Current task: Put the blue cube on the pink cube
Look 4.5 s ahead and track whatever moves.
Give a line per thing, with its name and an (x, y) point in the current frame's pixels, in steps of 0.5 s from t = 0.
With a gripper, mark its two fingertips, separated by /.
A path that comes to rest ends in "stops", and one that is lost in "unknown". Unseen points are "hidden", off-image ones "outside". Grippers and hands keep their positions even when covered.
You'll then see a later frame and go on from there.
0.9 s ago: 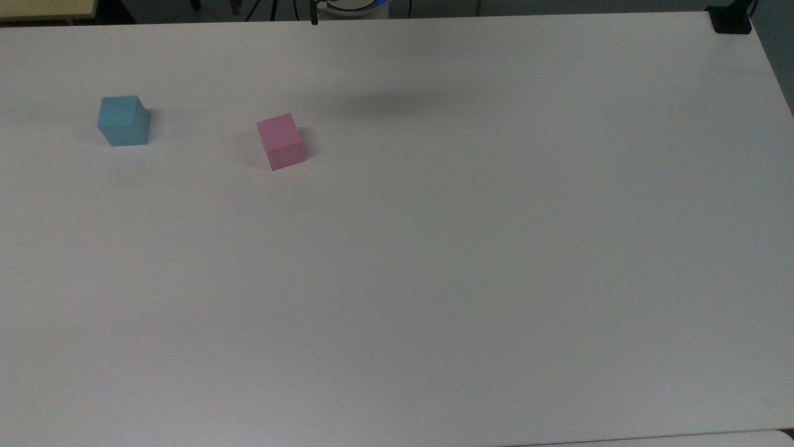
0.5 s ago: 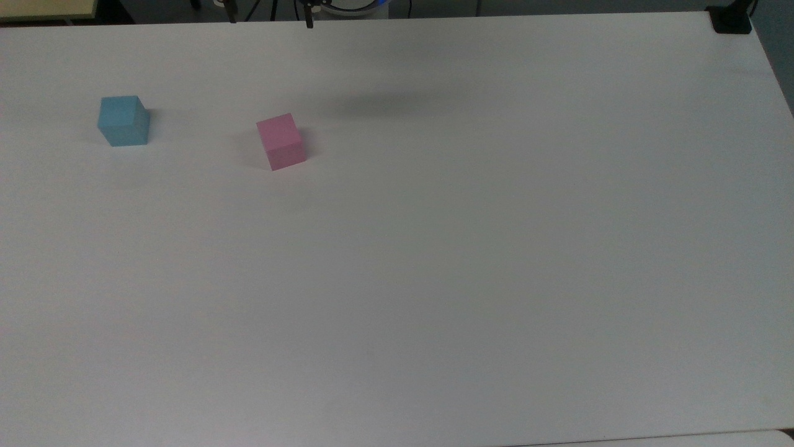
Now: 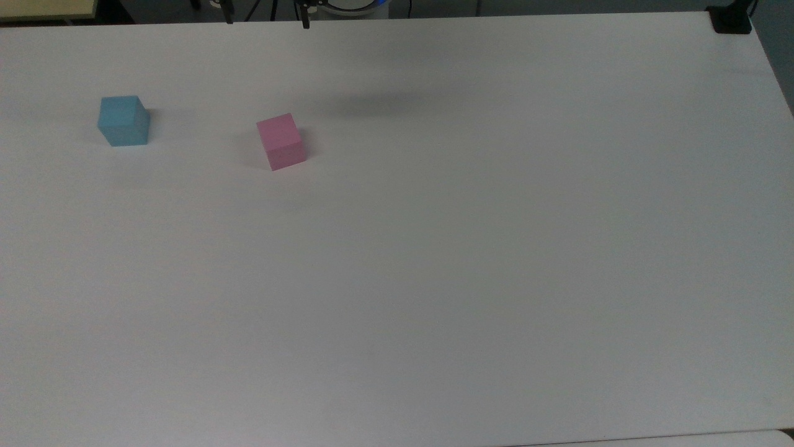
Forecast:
blue cube: (124, 120) (124, 120) (124, 120) (124, 120) (119, 122) (138, 110) (210, 106) (254, 112) (273, 115) (273, 115)
gripper: (234, 18)/(306, 24) (154, 49)/(221, 55) (105, 64)/(165, 73) (92, 93)/(147, 99) (91, 118)/(144, 124) (110, 119)/(144, 122) (190, 104)/(228, 104) (261, 116)/(298, 113) (253, 119)/(288, 115) (241, 122)/(298, 117)

